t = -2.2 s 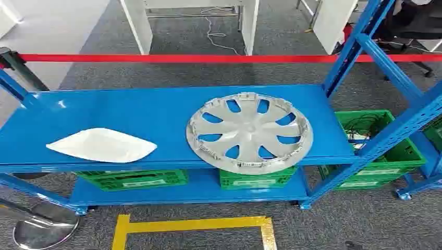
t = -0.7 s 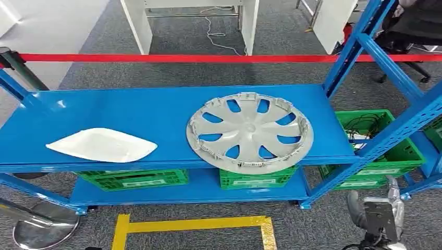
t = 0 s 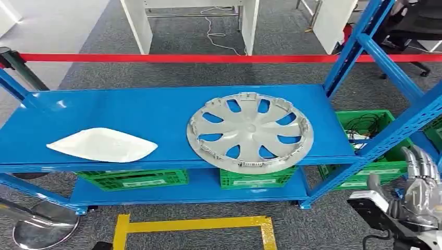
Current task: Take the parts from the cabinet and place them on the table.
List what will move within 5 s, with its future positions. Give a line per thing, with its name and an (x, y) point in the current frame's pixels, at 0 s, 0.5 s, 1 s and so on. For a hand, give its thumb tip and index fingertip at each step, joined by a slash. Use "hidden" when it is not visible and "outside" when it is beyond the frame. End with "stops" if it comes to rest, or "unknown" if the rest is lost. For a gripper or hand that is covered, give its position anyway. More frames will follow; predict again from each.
silver wheel cover: (250, 133) (250, 133) (250, 133) (250, 133) (250, 133) (251, 133) (251, 133) (251, 133) (247, 133) (236, 137) (240, 139)
right robot hand: (373, 175)/(404, 148) (322, 170)/(331, 140) (288, 167)/(285, 140) (265, 165)/(267, 143) (265, 167)/(265, 146) (259, 169)/(253, 152) (253, 171)/(242, 159) (255, 171)/(245, 156) (258, 170)/(248, 155) (260, 169)/(253, 157) (263, 168)/(258, 159)

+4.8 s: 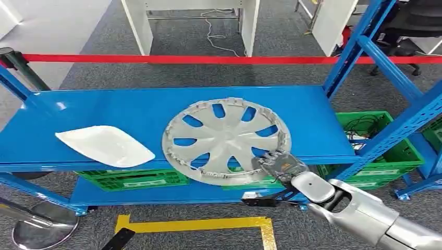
silver wheel cover: (227, 141) (259, 136) (263, 135) (267, 134) (260, 128) (232, 134) (230, 153) (219, 172) (221, 182) stops
white curved plastic part: (106, 146) (106, 148) (108, 147) (106, 148) (105, 147) (105, 147) (106, 147) (111, 144) (106, 136) (108, 122) (120, 105)
right robot hand: (261, 169)/(256, 160) (267, 167)/(262, 158) (269, 166)/(264, 158) (273, 163)/(266, 151) (280, 160)/(283, 139) (291, 176)/(307, 145) (328, 206)/(333, 178) (325, 218)/(325, 191) (321, 224)/(322, 196) (317, 224)/(322, 195) (314, 222)/(323, 193)

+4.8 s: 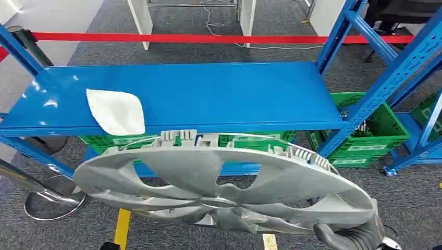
silver wheel cover: (224, 186) (221, 177) (214, 184) (214, 183) (210, 181) (210, 181) (210, 182) (209, 184) (208, 185) (202, 185) (195, 189)
white curved plastic part: (116, 111) (125, 95) (162, 76) (219, 61) (269, 51) (320, 48) hidden hidden hidden hidden hidden
right robot hand: (317, 227)/(321, 198) (309, 215)/(325, 187) (305, 221)/(323, 191) (302, 218)/(321, 188) (299, 215)/(320, 187) (299, 216)/(320, 186) (298, 218)/(319, 187) (297, 220)/(316, 188) (295, 220)/(314, 187) (292, 218)/(310, 185) (290, 221)/(308, 187)

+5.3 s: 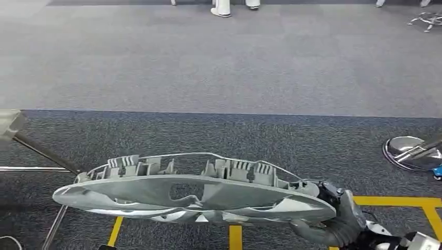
silver wheel cover: (195, 191) (182, 199) (177, 198) (172, 197) (168, 197) (166, 195) (169, 191) (169, 191) (168, 191) (167, 191) (162, 177)
right robot hand: (291, 223)/(309, 188) (286, 222)/(300, 186) (283, 219)/(297, 183) (281, 217)/(294, 180) (278, 214)/(290, 177) (275, 212)/(288, 176) (275, 210)/(288, 174) (275, 210)/(288, 174) (274, 211)/(287, 174) (274, 211)/(287, 174) (269, 198)/(278, 160)

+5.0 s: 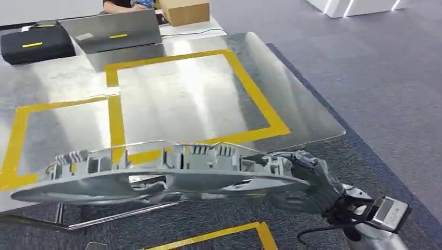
silver wheel cover: (162, 177) (157, 153) (161, 143) (197, 100) (200, 98) (196, 113) (202, 115) (209, 117) (213, 119) (215, 122) (218, 126)
right robot hand: (269, 198)/(278, 160) (258, 177)/(269, 140) (253, 164)/(264, 131) (254, 132)/(268, 101) (243, 125)/(249, 97) (228, 132)/(222, 109) (226, 137)/(219, 117) (224, 142)/(215, 126) (223, 145)/(214, 127) (221, 145)/(215, 124) (221, 145)/(216, 121)

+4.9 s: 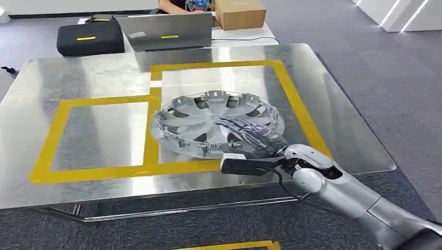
silver wheel cover: (218, 125) (221, 128) (224, 129) (226, 128) (230, 126) (234, 123) (239, 111) (265, 93) (262, 101) (233, 126) (231, 126)
right robot hand: (220, 146)/(215, 122) (226, 144)/(222, 120) (230, 143)/(229, 119) (225, 145)/(229, 119) (223, 144)/(231, 116) (227, 145)/(236, 115) (245, 145)/(264, 104) (280, 135)/(320, 92) (254, 140)/(275, 103) (220, 152)/(224, 132) (227, 152)/(223, 133)

